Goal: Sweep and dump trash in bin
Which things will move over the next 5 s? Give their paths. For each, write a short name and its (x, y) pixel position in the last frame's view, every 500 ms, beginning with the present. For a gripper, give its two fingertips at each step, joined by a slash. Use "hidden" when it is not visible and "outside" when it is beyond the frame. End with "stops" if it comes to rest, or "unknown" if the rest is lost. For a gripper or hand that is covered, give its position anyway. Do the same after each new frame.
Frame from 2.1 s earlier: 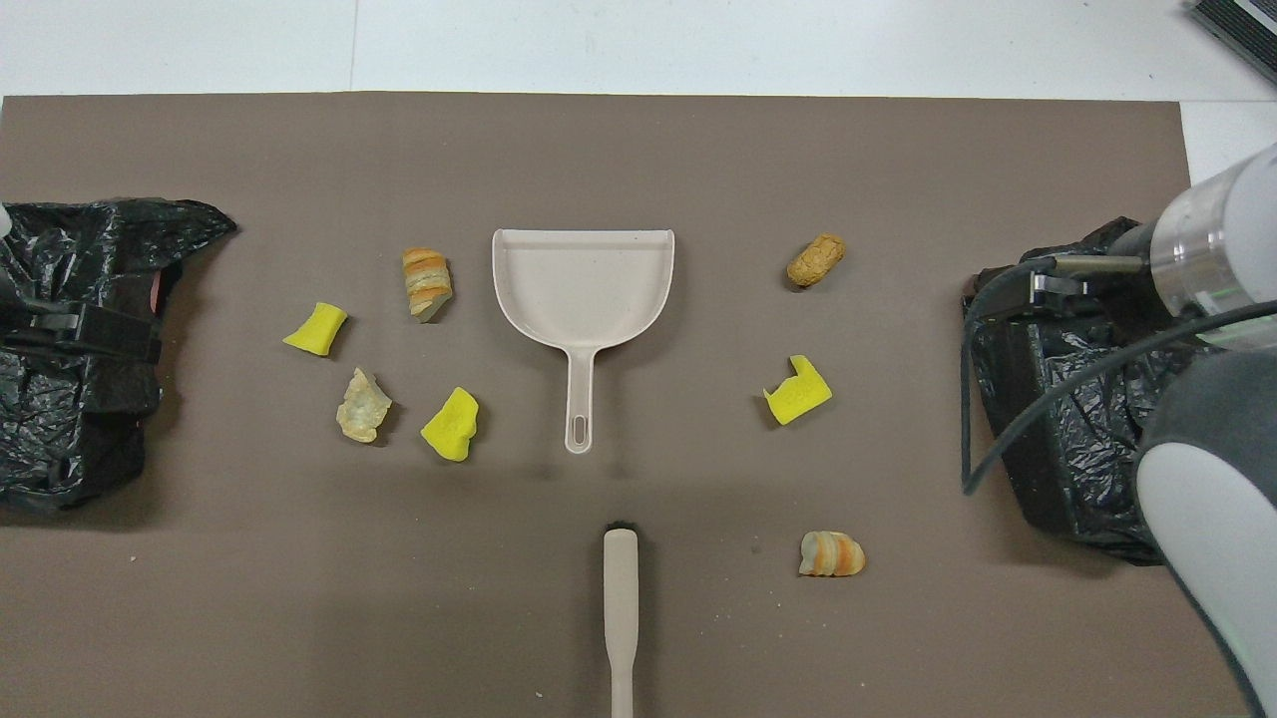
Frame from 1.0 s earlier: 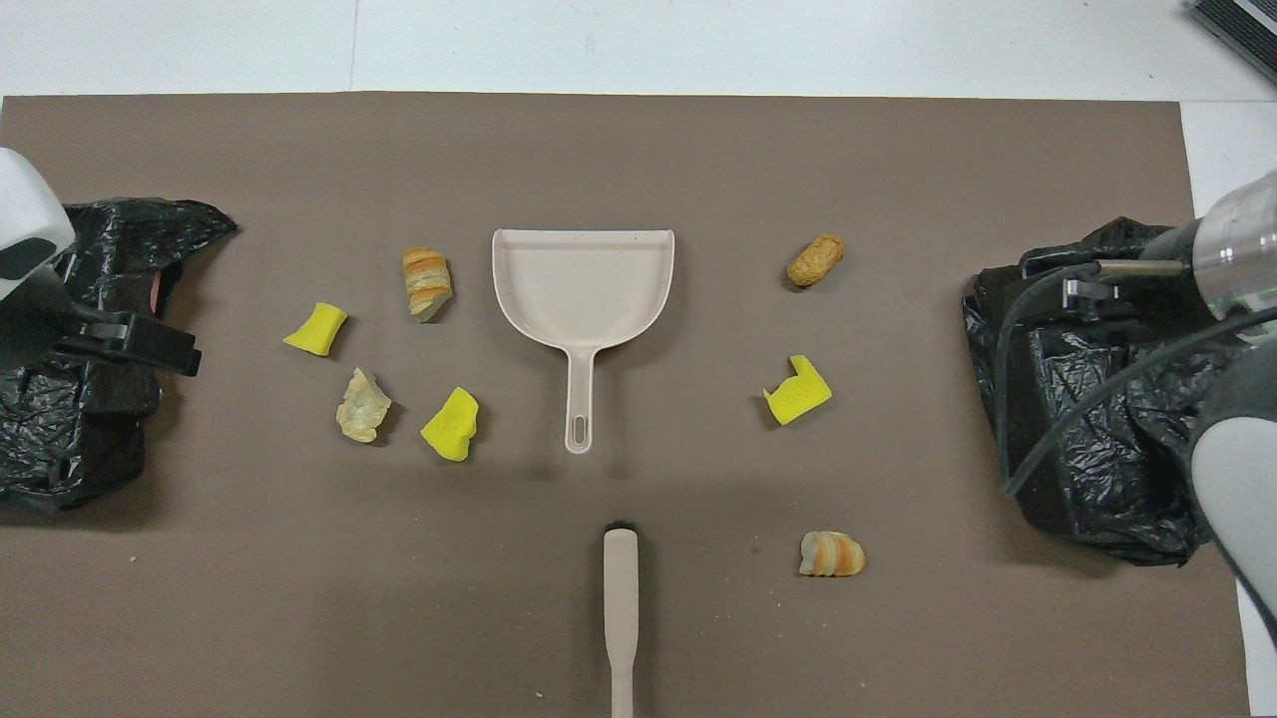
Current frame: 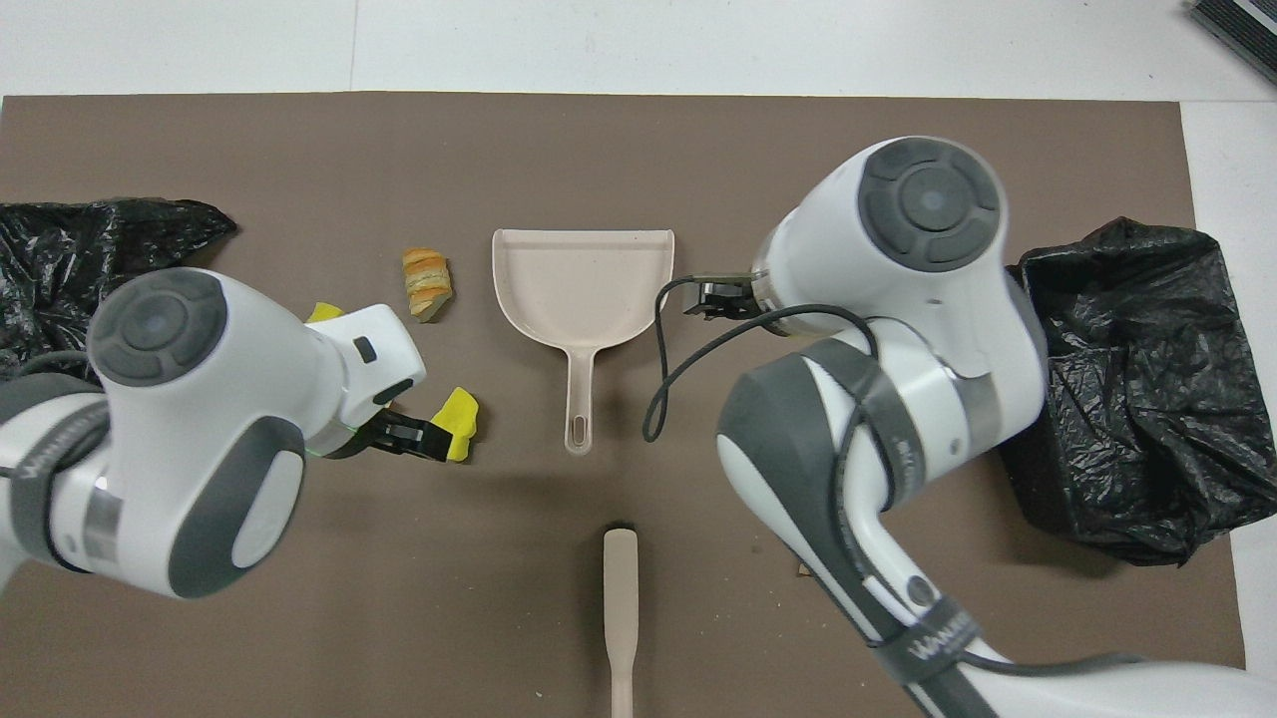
beige dustpan: (583, 307) (583, 307) (583, 307) (583, 307) (583, 307) (581, 302) (586, 293) (597, 274) (606, 302) (602, 327) (610, 340)
robot's left gripper: (439, 446)/(359, 426) (504, 514)/(433, 491) (558, 592)/(484, 570) (634, 667)/(558, 647) (655, 697)/(578, 683) (644, 696)/(588, 685) (638, 700)/(600, 693) (623, 694)/(608, 691) (622, 686)/(611, 684) (623, 680)/(604, 678) (625, 669)/(600, 666)
robot's right gripper: (798, 316)/(711, 310) (673, 364)/(594, 357) (641, 389)/(565, 386) (626, 396)/(553, 393) (613, 412)/(550, 411) (595, 407)/(570, 407) (626, 364)/(602, 372) (703, 334)/(686, 353) (731, 327)/(723, 351) (725, 323)/(723, 348) (738, 325)/(739, 350)

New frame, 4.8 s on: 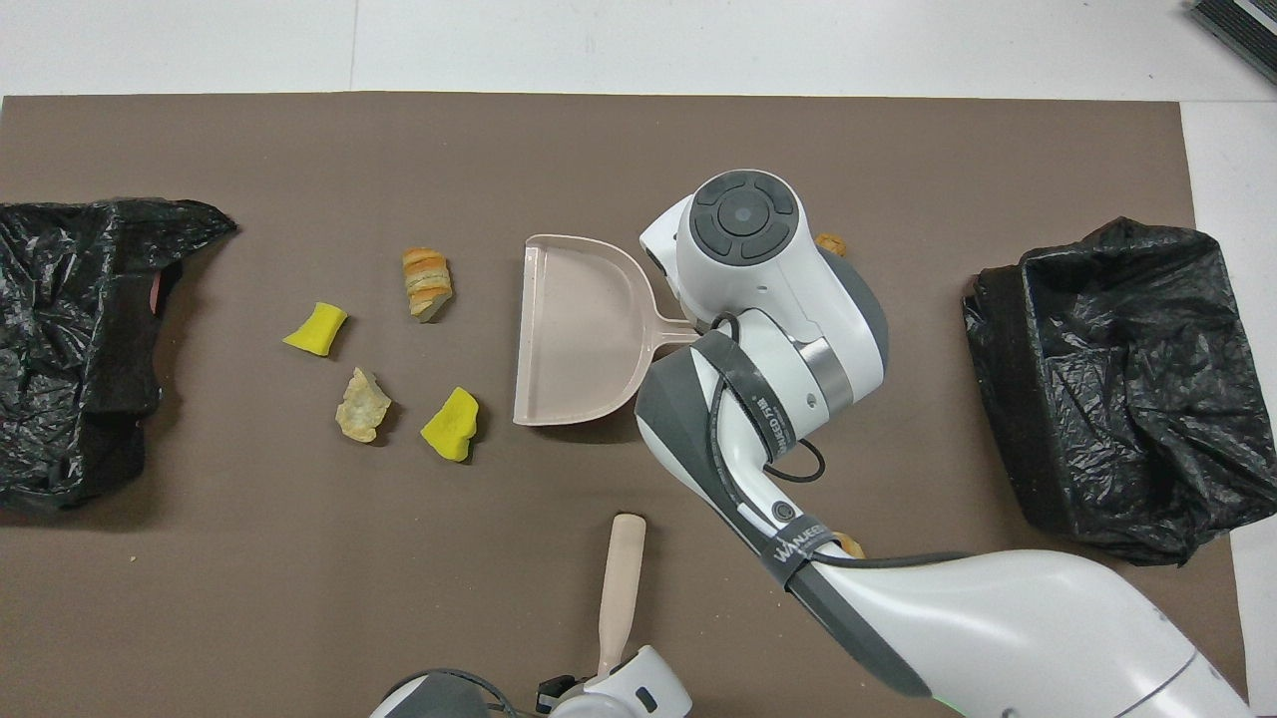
beige dustpan: (599, 333) (623, 349) (623, 352) (624, 358) stops
beige hand brush: (615, 630) (609, 620) (577, 594) (456, 514) (327, 450) (268, 424) (290, 421) (442, 422) (571, 422) (558, 404) (415, 327)
striped croissant piece: (425, 283) (425, 283) (425, 283) (425, 283) (425, 283) (425, 283) (428, 281) (446, 268) (461, 257) stops
yellow sponge piece: (315, 329) (315, 329) (315, 329) (315, 329) (315, 329) (315, 329) (331, 327) (429, 312) (511, 299) stops
pale bread chunk: (363, 407) (363, 407) (363, 407) (363, 407) (363, 407) (363, 407) (383, 405) (504, 395) (606, 387) stops
yellow-green sponge piece: (451, 425) (451, 425) (451, 425) (451, 425) (451, 425) (451, 425) (467, 422) (564, 404) (645, 389) stops
robot's left gripper: (626, 676)/(602, 673) (622, 668)/(601, 666) (579, 603)/(556, 605) (485, 542)/(463, 549) (354, 474)/(333, 485) (285, 462)/(264, 470) (394, 442)/(374, 447) (517, 464)/(498, 468) (606, 454)/(586, 458) (520, 400)/(500, 405) (405, 354)/(385, 355)

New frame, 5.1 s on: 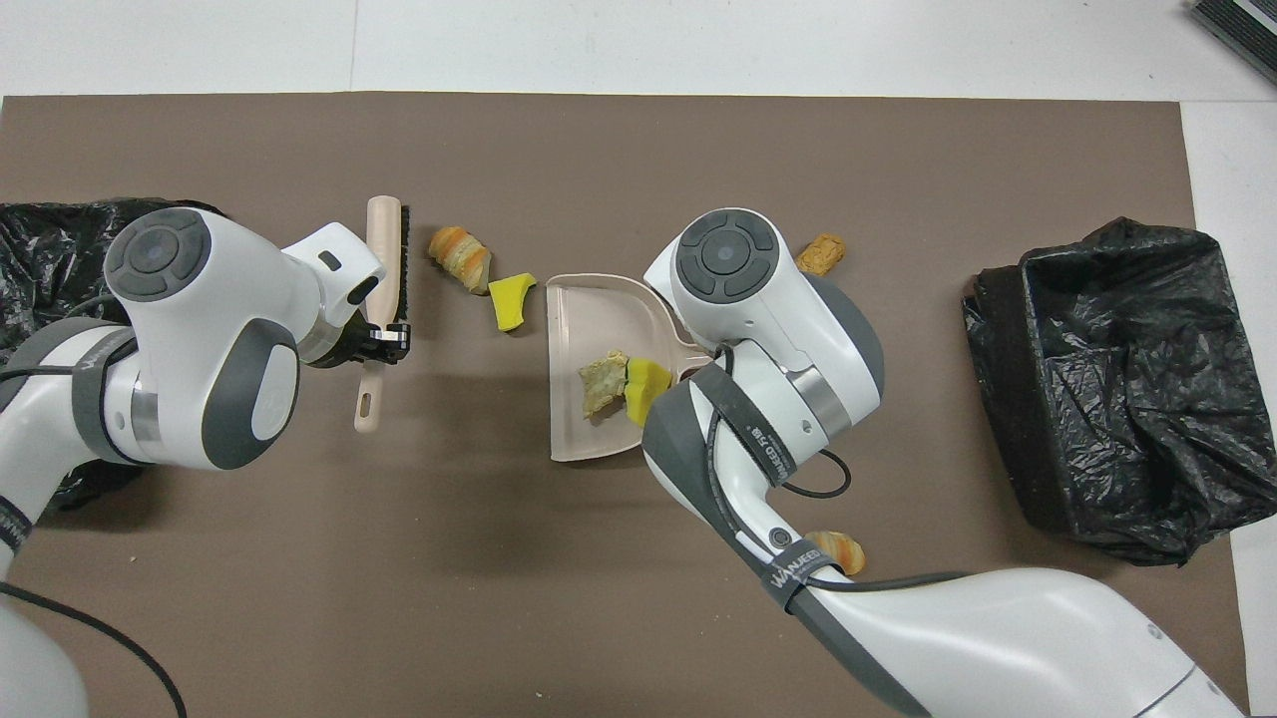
beige dustpan: (625, 363) (625, 363) (625, 363) (625, 363) (625, 367) (627, 379) (628, 381) (630, 382) (639, 373) (655, 348) (670, 322)
beige hand brush: (379, 307) (406, 319) (523, 403) (512, 405) (456, 438) (498, 490) (535, 476) (556, 459) (515, 434) (534, 440) (590, 445)
striped croissant piece: (461, 257) (475, 266) (571, 381) (571, 381) (573, 387) (578, 395) (588, 373) (598, 353) (609, 341) (626, 313) (643, 279)
yellow sponge piece: (511, 299) (519, 306) (539, 453) (539, 451) (539, 451) (550, 447) (570, 424) (583, 404) (568, 396) (579, 370) (614, 338)
pale bread chunk: (603, 383) (603, 383) (617, 395) (617, 395) (619, 397) (625, 407) (626, 408) (627, 408) (635, 402) (647, 379) (664, 345)
yellow-green sponge piece: (646, 389) (646, 389) (654, 391) (654, 391) (657, 391) (663, 401) (665, 402) (667, 402) (672, 394) (685, 378) (702, 357)
robot's left gripper: (395, 349)/(375, 350) (427, 378)/(408, 372) (511, 438)/(493, 429) (504, 433)/(484, 431) (474, 480)/(453, 482) (548, 530)/(529, 539) (615, 506)/(596, 516) (587, 480)/(569, 490) (550, 461)/(533, 471) (570, 475)/(551, 483) (634, 478)/(613, 483)
robot's right gripper: (744, 341)/(746, 366) (744, 341)/(746, 366) (745, 341)/(746, 366) (745, 341)/(746, 366) (746, 335)/(750, 360) (750, 342)/(755, 367) (751, 344)/(756, 368) (752, 343)/(757, 367) (770, 336)/(774, 360) (785, 330)/(787, 354) (799, 312)/(800, 337)

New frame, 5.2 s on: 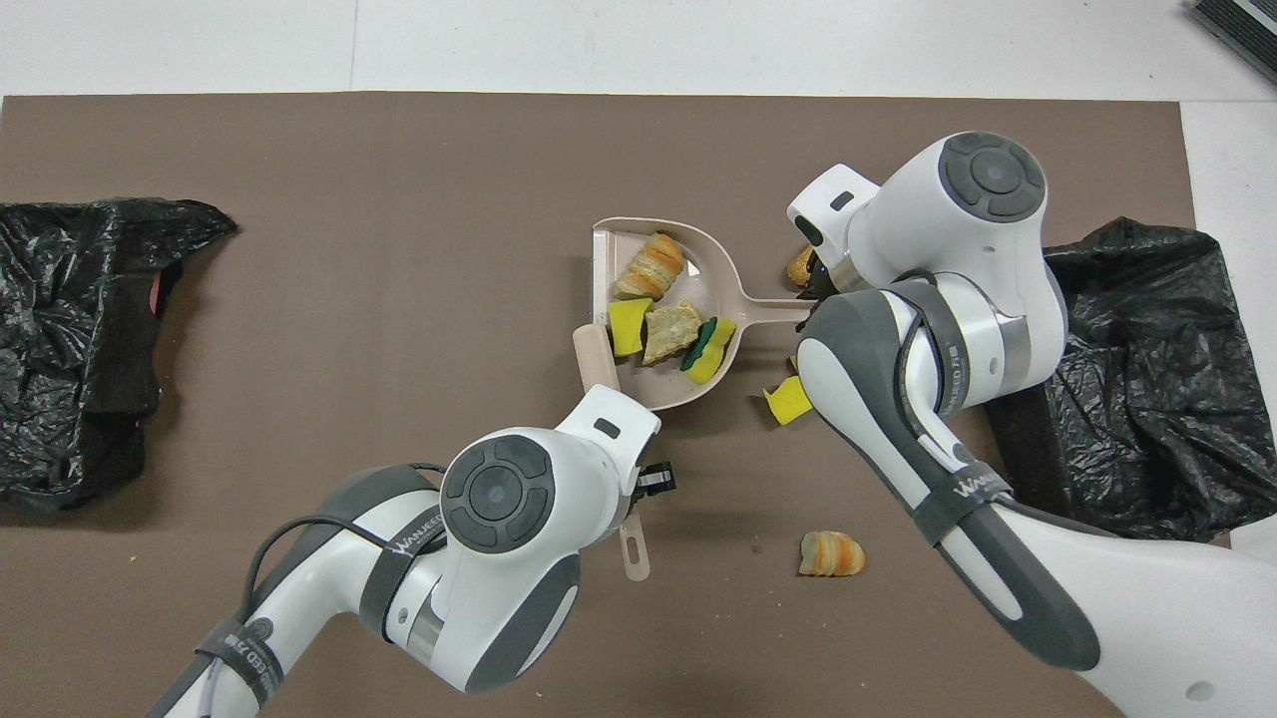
beige dustpan: (676, 311) (684, 296) (729, 274) (865, 295) (1058, 353) (1148, 387) (1182, 389) (1212, 417) (1252, 435) (1268, 439) (1219, 388)
beige hand brush: (613, 447) (584, 441) (576, 483) (620, 557) (631, 576) stops
striped croissant piece: (651, 265) (658, 251) (703, 227) (829, 246) (1015, 302) (1106, 337) (1147, 338) (1139, 370) (1139, 398) (1123, 390) (1096, 375)
yellow sponge piece: (629, 325) (633, 311) (678, 287) (814, 315) (1007, 379) (1094, 411) (1133, 413) (1090, 430) (1083, 452) stops
pale bread chunk: (670, 331) (674, 316) (720, 293) (859, 316) (1052, 374) (1142, 404) (1183, 403) (1138, 440) (1124, 466) stops
yellow-green sponge piece: (708, 349) (711, 336) (756, 316) (895, 335) (1090, 390) (1182, 418) (1233, 414) (1209, 444) (1184, 461) (1181, 472) hidden
robot's left gripper: (642, 482)/(621, 488) (582, 466)/(561, 473) (605, 523)/(584, 527) (653, 612)/(632, 616) (640, 552)/(573, 574) (547, 446)/(475, 465) (450, 347)/(376, 359) (348, 319)/(270, 323) (261, 326)/(175, 327) (206, 334)/(108, 329) (207, 338)/(109, 332)
robot's right gripper: (806, 304)/(806, 329) (818, 287)/(816, 311) (851, 271)/(850, 296) (998, 274)/(1001, 300) (1224, 336)/(1230, 364) outside outside outside outside outside outside

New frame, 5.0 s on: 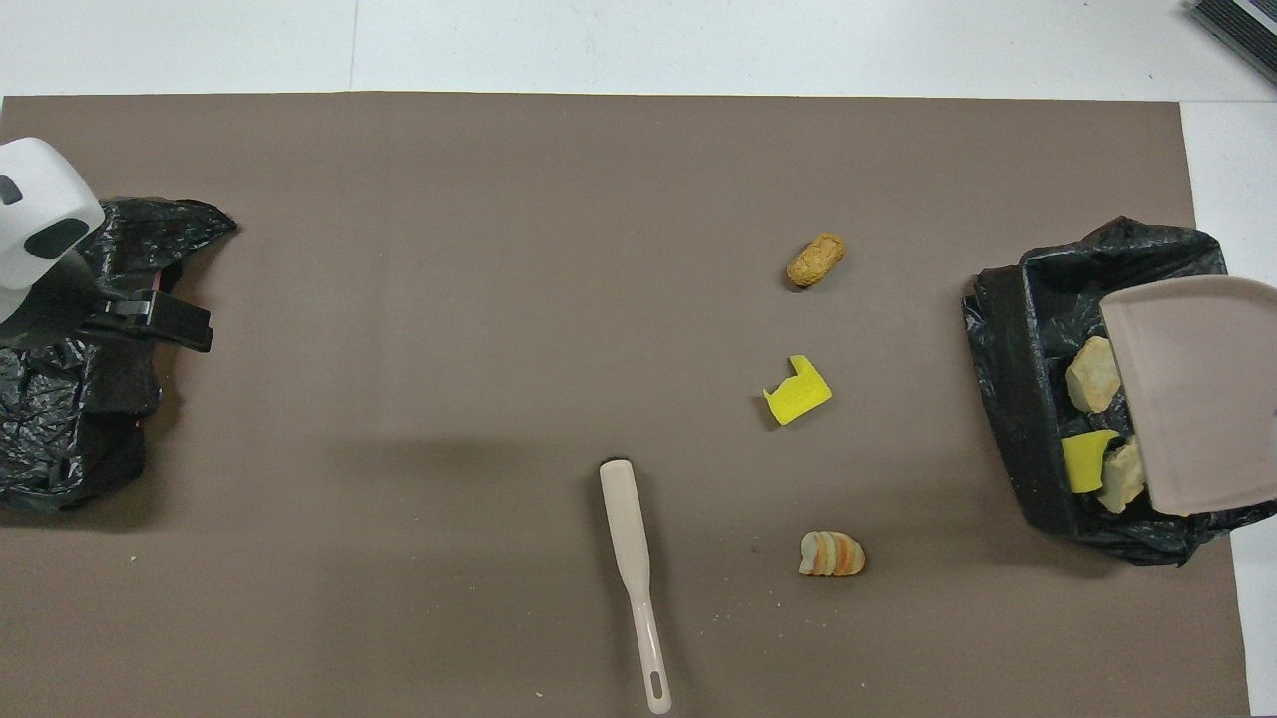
beige dustpan: (1223, 391) (1077, 305) (927, 224) (756, 166) (644, 169) (599, 205) (601, 238) (603, 250) stops
robot's left gripper: (207, 338)/(109, 332) (208, 338)/(109, 332) (207, 338)/(108, 332) (209, 339)/(110, 333) (208, 346)/(109, 340) (214, 350)/(115, 343) (244, 353)/(146, 341) (277, 334)/(183, 320) (350, 308)/(263, 292) (480, 297)/(403, 284) (575, 296)/(500, 292)
robot's right gripper: outside (1252, 317)/(1239, 352) (989, 280)/(961, 299) (779, 246)/(751, 253) (657, 254)/(631, 256) (609, 284)/(583, 283) (617, 317)/(592, 316) (622, 334)/(584, 333) (643, 333)/(573, 331) (690, 447)/(602, 450) (692, 594)/(608, 604)

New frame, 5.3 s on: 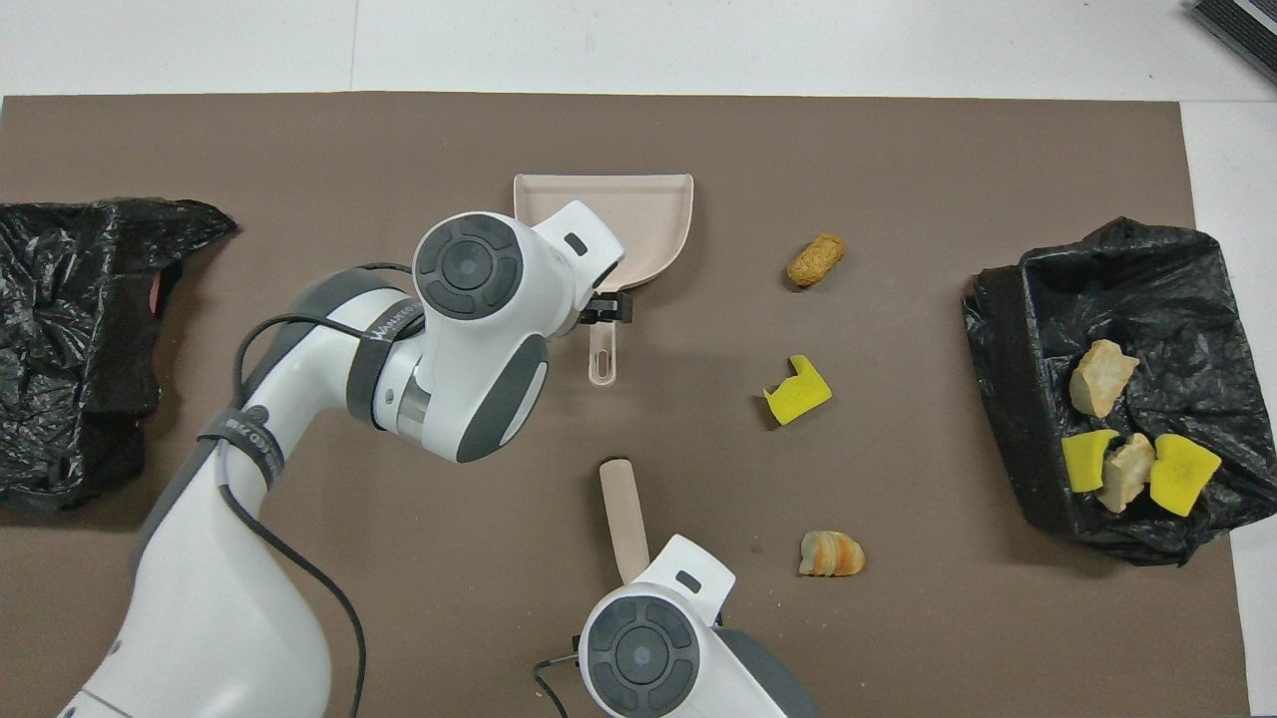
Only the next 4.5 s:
beige dustpan: (603, 251) (604, 249) (600, 238) (556, 222) (475, 230) (423, 287) (432, 348) (485, 381) (572, 388) (601, 397)
beige hand brush: (632, 578) (632, 578) (631, 578) (657, 569) (727, 570) (793, 603) (818, 619) (811, 581) (807, 483) (780, 473)
notched yellow sponge piece: (798, 393) (798, 393) (798, 393) (798, 393) (798, 393) (798, 393) (798, 393) (798, 393) (777, 374) (734, 369)
striped croissant piece: (832, 554) (832, 554) (832, 554) (832, 554) (832, 554) (832, 554) (830, 553) (818, 524) (790, 427) (752, 411)
robot's left gripper: (614, 311)/(541, 308) (636, 330)/(580, 327) (606, 317)/(582, 315) (515, 300)/(491, 291) (357, 316)/(338, 297) (308, 367)/(295, 345) (335, 405)/(322, 383) (414, 436)/(405, 412) (481, 429)/(475, 405) (504, 438)/(499, 414)
robot's right gripper: (693, 627)/(614, 641) (684, 647)/(618, 657) (654, 654)/(632, 658) (669, 646)/(647, 648) (753, 673)/(730, 664) (797, 684)/(778, 668) (788, 698)/(770, 681) (786, 628)/(767, 614) (798, 548)/(778, 540) (769, 556)/(749, 553)

